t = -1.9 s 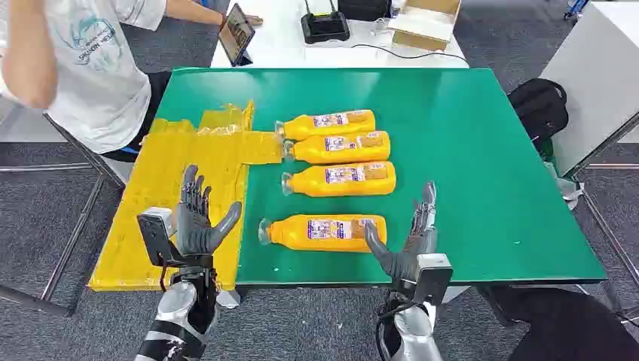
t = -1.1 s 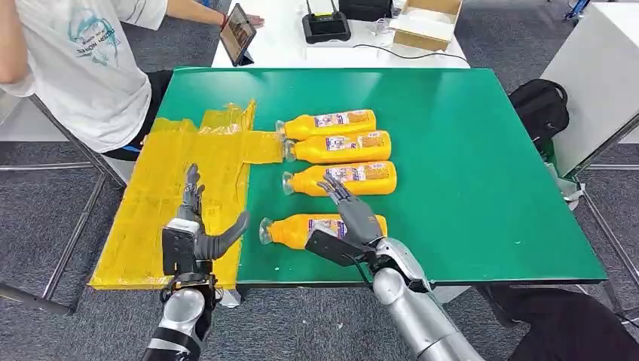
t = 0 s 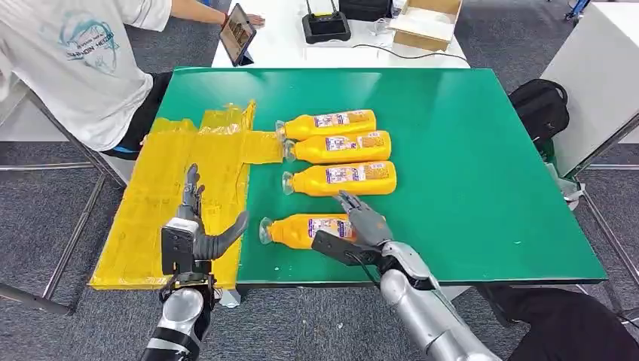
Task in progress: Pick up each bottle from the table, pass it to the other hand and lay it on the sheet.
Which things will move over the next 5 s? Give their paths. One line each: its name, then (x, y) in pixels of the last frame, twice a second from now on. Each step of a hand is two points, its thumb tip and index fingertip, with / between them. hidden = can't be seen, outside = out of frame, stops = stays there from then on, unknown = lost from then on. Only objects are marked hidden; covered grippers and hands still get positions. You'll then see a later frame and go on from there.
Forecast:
orange juice bottle: (324, 232) (324, 228) (326, 211) (325, 195) (323, 179) (342, 143) (326, 160) (300, 183) (271, 204) (257, 207) (242, 202)
left robot hand: (246, 213)/(194, 166) (246, 213)/(194, 166) (246, 213)/(195, 168) (245, 213)/(194, 169) (244, 213)/(194, 171) (246, 213)/(197, 171) (264, 218)/(237, 168) (276, 222)/(260, 167) (277, 222)/(257, 167) (275, 218)/(256, 166) (266, 208)/(247, 163)
right robot hand: (336, 235)/(336, 196) (339, 235)/(340, 196) (336, 227)/(341, 197) (336, 220)/(345, 186) (336, 213)/(348, 174) (352, 188)/(376, 149) (339, 203)/(361, 162) (320, 224)/(336, 180) (296, 242)/(305, 197) (283, 247)/(291, 202) (280, 249)/(289, 200)
human hand on the left: outside outside outside outside outside (139, 48)/(148, 53) (141, 52)/(150, 57) (144, 58)/(152, 64) stops

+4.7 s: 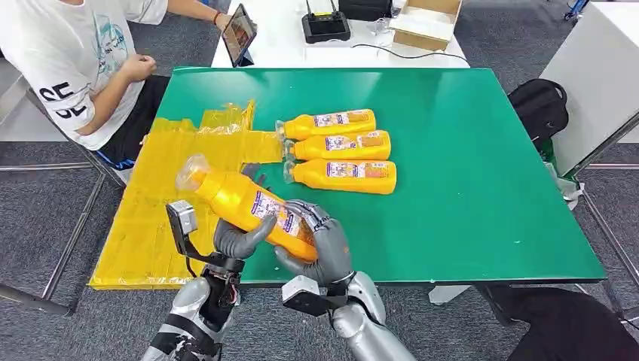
orange juice bottle: (252, 208) (236, 198) (220, 188) (205, 179) (176, 167) (172, 178) (172, 195) (173, 204) (179, 200) (186, 202) (186, 202)
orange juice bottle: (341, 177) (341, 177) (341, 177) (341, 177) (341, 177) (341, 177) (341, 177) (341, 177) (341, 177) (341, 177) (347, 197)
left robot hand: (274, 216)/(256, 166) (261, 202)/(242, 162) (248, 188)/(228, 158) (235, 175)/(215, 155) (211, 167)/(180, 152) (188, 193)/(188, 151) (191, 209)/(192, 173) (196, 216)/(192, 179) (210, 215)/(200, 171) (229, 221)/(222, 170) (206, 173)/(162, 129)
right robot hand: (278, 249)/(286, 204) (281, 249)/(292, 198) (284, 248)/(298, 191) (288, 247)/(304, 184) (321, 232)/(330, 166) (329, 225)/(337, 159) (324, 226)/(332, 158) (323, 224)/(331, 157) (326, 221)/(333, 156) (332, 217)/(339, 156) (325, 220)/(337, 159)
human hand on the left: (146, 57)/(153, 63) (148, 59)/(154, 65) (150, 61)/(156, 67) (152, 63)/(158, 69) (149, 65)/(156, 71) (147, 64)/(154, 70) (147, 65)/(155, 70) (147, 63)/(156, 70) (146, 53)/(155, 60) (143, 33)/(152, 40) (293, 189)/(315, 174)
second person's hand: outside outside outside (635, 319)/(621, 328) (585, 290)/(556, 284) (555, 290)/(527, 284) (541, 298)/(514, 292) (548, 301)/(520, 294) (580, 300)/(554, 290) (621, 297)/(600, 280) (629, 304)/(612, 285)

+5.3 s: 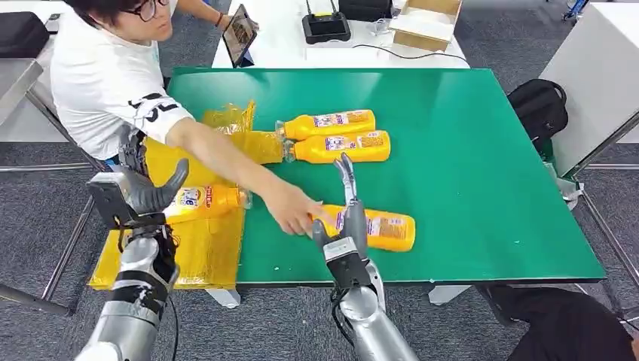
orange juice bottle: (186, 202) (186, 202) (186, 202) (190, 147) (194, 115) stops
orange juice bottle: (355, 227) (350, 232) (350, 232) (350, 232) (350, 231) (350, 226) (351, 218) (351, 211) (350, 211) (361, 188) (391, 133)
left robot hand: (185, 161)/(127, 127) (196, 191)/(133, 155) (184, 193)/(107, 155) (187, 194)/(110, 154) (192, 195)/(118, 153) (198, 195)/(127, 152) (205, 195)/(137, 151) (211, 194)/(146, 150) (213, 193)/(150, 150) (221, 194)/(162, 150) (237, 199)/(188, 153)
right robot hand: (316, 223)/(336, 162) (307, 234)/(337, 174) (330, 241)/(340, 197) (348, 240)/(352, 198) (359, 238)/(362, 194) (360, 234)/(363, 193) (358, 230)/(361, 195) (357, 227)/(360, 196) (358, 225)/(361, 196) (367, 211)/(380, 179) (387, 178)/(425, 140)
human hand on the left: (309, 229)/(334, 221) (302, 235)/(326, 219) (198, 201)/(194, 209) (165, 146)/(174, 141) (156, 99)/(169, 99) (152, 99)/(158, 110) (151, 124)/(150, 142) (150, 144)/(143, 166) stops

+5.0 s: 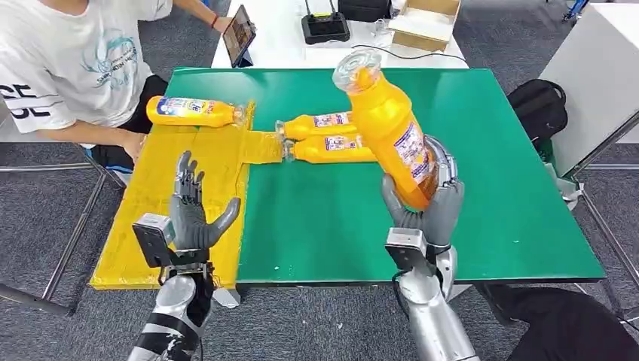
orange juice bottle: (391, 133) (361, 149) (318, 172) (280, 190) (264, 196) (253, 204) (245, 201) (224, 180) (173, 156) (164, 177) (163, 190)
left robot hand: (237, 199)/(188, 153) (262, 212)/(231, 153) (271, 214)/(241, 153) (278, 213)/(254, 149) (277, 212)/(255, 149) (279, 212)/(258, 158) (271, 204)/(253, 174) (255, 184)/(230, 157) (203, 159)/(175, 140) (181, 193)/(182, 151) (181, 204)/(181, 165)
right robot hand: (387, 178)/(425, 140) (365, 191)/(395, 150) (332, 211)/(350, 168) (301, 227)/(312, 181) (286, 233)/(295, 187) (275, 238)/(280, 193) (268, 244)/(274, 193) (267, 254)/(283, 181) (321, 227)/(330, 149) (352, 216)/(361, 139) (352, 214)/(359, 139)
human hand on the left: (147, 144)/(139, 165) (143, 155)/(135, 177) (148, 138)/(142, 155) (152, 127)/(145, 143) (143, 130)/(138, 144) (115, 167)/(108, 176) (124, 204)/(119, 213) outside outside (107, 237)/(96, 255) (115, 216)/(103, 233)
human hand on the right: (240, 32)/(253, 32) (237, 32)/(249, 35) (237, 32)/(249, 35) (237, 32)/(249, 35) (236, 32)/(248, 34) (235, 29)/(246, 28) (229, 28)/(238, 18) (217, 46)/(229, 37) (216, 47)/(228, 39) (211, 48)/(223, 42) (195, 46)/(198, 46)
second person's hand: outside outside outside outside outside outside outside outside (611, 318)/(580, 305) (569, 312)/(539, 301) (560, 312)/(530, 302)

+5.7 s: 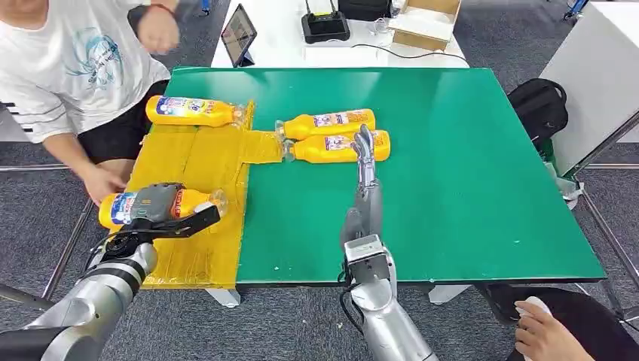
orange juice bottle: (161, 208) (161, 209) (162, 204) (164, 196) (165, 189) (178, 147) (186, 137) stops
orange juice bottle: (339, 148) (354, 156) (359, 177) (360, 201) (361, 225) (361, 231) (360, 231) (360, 227) (359, 220) (359, 211) (339, 188)
left robot hand: (182, 219)/(181, 184) (189, 214)/(185, 175) (183, 199)/(161, 161) (174, 181)/(129, 147) (165, 164)/(98, 133) (186, 183)/(118, 147) (203, 195)/(141, 156) (215, 201)/(157, 160) (223, 206)/(168, 164) stops
right robot hand: (351, 210)/(355, 140) (348, 210)/(352, 140) (335, 212)/(343, 144) (319, 215)/(333, 149) (303, 218)/(323, 154) (326, 229)/(336, 181) (349, 235)/(352, 199) (360, 234)/(363, 199) (370, 230)/(374, 192) (368, 225)/(370, 197) (357, 218)/(361, 180)
human hand on the left: (125, 185)/(113, 203) (106, 201)/(100, 216) (99, 202)/(93, 216) (95, 199)/(88, 213) (91, 196)/(84, 210) (105, 192)/(99, 203) (109, 191)/(103, 200) (117, 189)/(111, 201) (130, 184)/(124, 201) stops
human hand on the right: (173, 42)/(163, 53) (280, 143)/(312, 133) (265, 174)/(299, 163) (219, 187)/(244, 181) (174, 200)/(190, 198) (174, 157)/(188, 157) (139, 81)/(140, 85) (131, 51)/(125, 62) (166, 74)/(161, 88) (170, 75)/(165, 89) (174, 71)/(170, 82)
second person's hand: (546, 312)/(516, 303) (576, 313)/(540, 300) outside outside outside outside outside outside outside outside outside

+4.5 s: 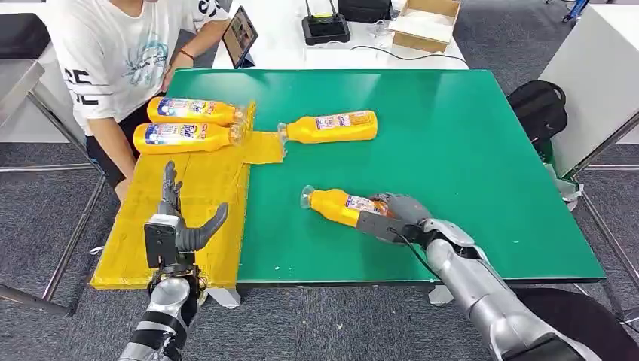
orange juice bottle: (359, 211) (339, 188) (355, 159) (334, 161) (290, 182) (260, 196) (253, 198) (242, 195) (213, 174) (192, 178) (175, 188)
orange juice bottle: (330, 127) (330, 127) (330, 127) (330, 127) (330, 127) (330, 127) (330, 127) (334, 132) (350, 162) (355, 191) (356, 220)
left robot hand: (225, 204)/(171, 163) (224, 206)/(171, 167) (246, 209)/(208, 161) (264, 213)/(237, 157) (279, 218)/(260, 156) (285, 220)/(271, 158) (279, 216)/(265, 166) (269, 208)/(252, 170) (244, 179)/(213, 160) (218, 185)/(196, 161) (192, 200)/(185, 165)
right robot hand: (368, 225)/(370, 197) (357, 218)/(361, 180) (366, 199)/(388, 157) (347, 203)/(371, 158) (309, 223)/(324, 174) (283, 236)/(293, 185) (275, 239)/(283, 188) (270, 242)/(278, 187) (277, 244)/(295, 174) (294, 240)/(309, 165) (314, 235)/(323, 158)
human hand on the left: (132, 190)/(125, 203) (131, 188)/(124, 200) (131, 189)/(125, 200) (146, 148)/(143, 160) (170, 80)/(172, 92) (191, 34)/(198, 47) (208, 20)/(217, 37) (233, 35)/(247, 48) (291, 161)/(317, 146) (294, 155)/(315, 137) (283, 116)/(295, 101)
human hand on the right: (170, 75)/(165, 89) (174, 71)/(170, 82) (174, 69)/(171, 80) (174, 69)/(171, 80) (174, 68)/(171, 79) (174, 67)/(171, 78) (176, 66)/(173, 77) (178, 65)/(177, 75) (186, 63)/(189, 72) stops
second person's hand: outside outside outside outside outside outside outside outside (636, 323)/(622, 325) (605, 322)/(585, 319) (567, 320)/(540, 311)

